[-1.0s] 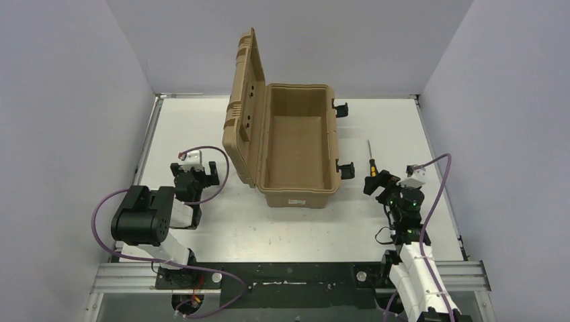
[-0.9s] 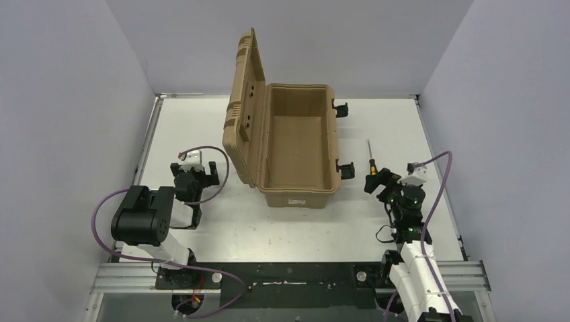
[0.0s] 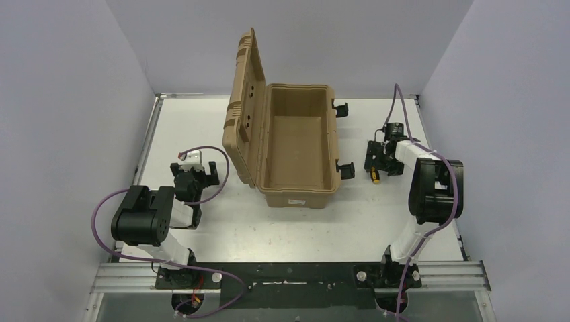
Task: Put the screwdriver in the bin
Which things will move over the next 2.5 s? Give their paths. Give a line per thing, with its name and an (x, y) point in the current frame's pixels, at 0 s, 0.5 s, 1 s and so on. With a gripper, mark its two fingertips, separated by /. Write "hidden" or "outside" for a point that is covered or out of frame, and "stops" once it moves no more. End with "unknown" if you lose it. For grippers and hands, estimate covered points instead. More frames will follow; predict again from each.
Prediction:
screwdriver with yellow and black handle: (372, 162) (379, 149) (303, 117) (298, 153) stops
right black gripper: (368, 167)/(386, 169) (377, 157)/(385, 157) (301, 132)/(310, 132) (294, 161)/(307, 161) (287, 151)/(313, 151) (289, 124)/(316, 124)

